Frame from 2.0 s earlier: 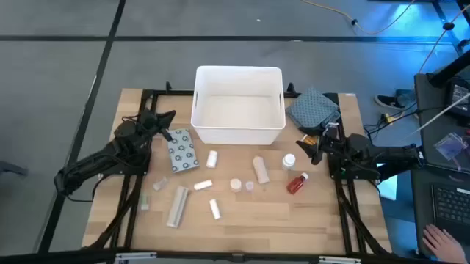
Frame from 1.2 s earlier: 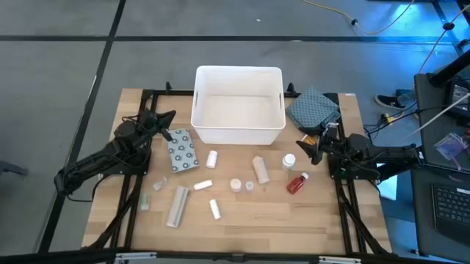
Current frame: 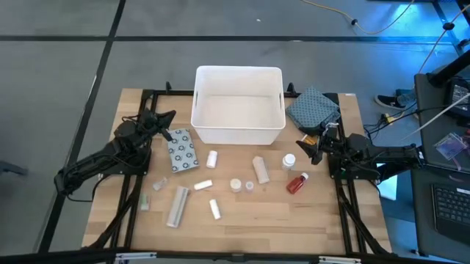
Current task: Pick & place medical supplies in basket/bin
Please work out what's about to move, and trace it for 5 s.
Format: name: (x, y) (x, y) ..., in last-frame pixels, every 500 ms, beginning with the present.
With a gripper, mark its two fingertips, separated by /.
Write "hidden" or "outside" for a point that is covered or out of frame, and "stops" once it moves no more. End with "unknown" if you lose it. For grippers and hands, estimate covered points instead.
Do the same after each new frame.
clear bottle with wide white cap: (288, 162) (288, 162) (288, 162) (288, 162) (288, 162) hidden hidden (272, 163) (256, 89) hidden hidden
robot's right gripper: (296, 141)/(299, 128) (297, 140)/(299, 128) (308, 122)/(311, 112) (290, 151)/(297, 136) (285, 165)/(291, 151) (285, 165)/(293, 152) (287, 163)/(291, 156) (273, 160)/(276, 153) (259, 92)/(263, 83) (257, 96)/(260, 89) (257, 100)/(261, 92)

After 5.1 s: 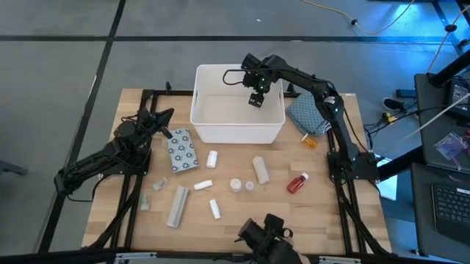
robot's right gripper: (257, 100)/(261, 91) (255, 98)/(261, 87) (252, 99)/(258, 85) (253, 120)/(257, 110) (257, 124)/(257, 124) (256, 125)/(257, 123) (256, 129)/(258, 123) (264, 159)/(267, 152) (288, 165)/(300, 156) (302, 166)/(318, 166) (295, 173)/(309, 169)

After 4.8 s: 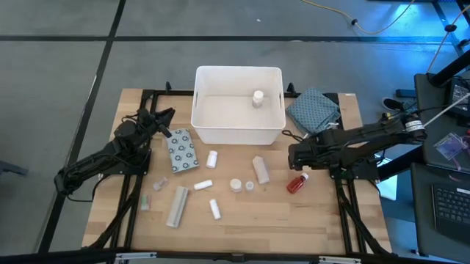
robot's right gripper: (299, 170)/(314, 170) (301, 178)/(306, 165) (305, 179)/(303, 166) (308, 181)/(305, 170) (309, 183)/(305, 173) (309, 181)/(306, 171) (305, 179)/(303, 175) (305, 181)/(303, 174) stops

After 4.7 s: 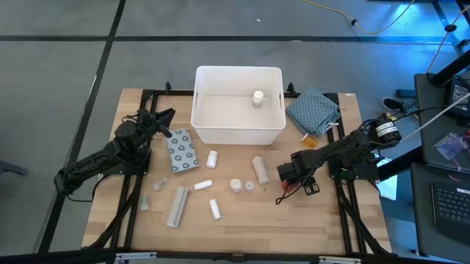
red bottle with white cap: (294, 183) (294, 183) (294, 183) (292, 182) (284, 177) (273, 167) (237, 128) (229, 140) (229, 142) (229, 145) (229, 148)
robot's left gripper: (173, 109)/(175, 111) (173, 109)/(175, 111) (173, 109)/(176, 111) (174, 110)/(176, 111) (174, 110)/(176, 111) (171, 107)/(173, 110) (188, 103)/(188, 111) (220, 123)/(214, 130) (224, 133)/(218, 141) (225, 139)/(219, 147) (225, 141)/(220, 147)
robot's right gripper: (305, 181)/(302, 174) (303, 184)/(299, 173) (301, 184)/(297, 174) (301, 182)/(298, 175) (302, 181)/(301, 176) (279, 174)/(280, 170) (240, 141)/(238, 137) (235, 151)/(234, 149) stops

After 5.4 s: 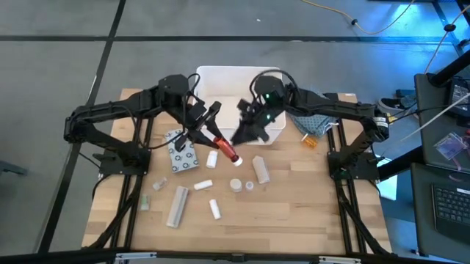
red bottle with white cap: (228, 150) (231, 132) (230, 93) (229, 75) (226, 71) (225, 69) (224, 69) (224, 70) (226, 68) (236, 65) (243, 73)
robot's left gripper: (224, 142)/(219, 148) (226, 121)/(223, 125) (221, 75)/(219, 77) (218, 68)/(216, 71) (218, 67)/(216, 70) (217, 65)/(215, 68) (216, 64)/(213, 67) (215, 67)/(213, 70) (215, 74)/(211, 79) (210, 77)/(207, 85) (203, 65)/(204, 73)
robot's right gripper: (232, 142)/(230, 139) (244, 93)/(246, 83) (248, 87)/(252, 75) (249, 88)/(253, 76) (241, 90)/(248, 70) (233, 86)/(240, 69) (234, 82)/(239, 71) (234, 82)/(238, 74) (235, 80)/(239, 72) (248, 73)/(253, 66) (247, 70)/(250, 66)

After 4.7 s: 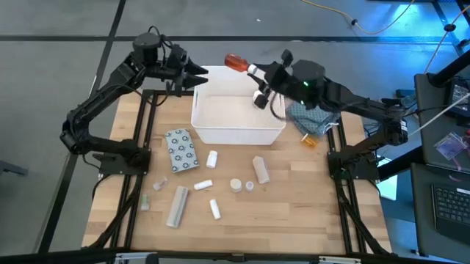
red bottle with white cap: (240, 64) (244, 80) (248, 95) (248, 97) stops
robot's left gripper: (207, 72)/(207, 80) (202, 64)/(203, 72) (201, 67)/(202, 74) (201, 67)/(202, 74) (200, 68)/(202, 75) (200, 68)/(202, 75) (200, 68)/(202, 75) (200, 68)/(202, 75) (187, 78)/(191, 84) (177, 114)/(177, 114) (173, 140)/(173, 140)
robot's right gripper: (249, 73)/(253, 66) (246, 81)/(249, 77) (251, 95)/(253, 90) (251, 98)/(253, 93) (252, 102)/(254, 98) (251, 102)/(254, 97) (250, 103)/(254, 95) (249, 93)/(254, 85) (246, 85)/(250, 76) (248, 115)/(249, 105) (248, 137)/(252, 127)

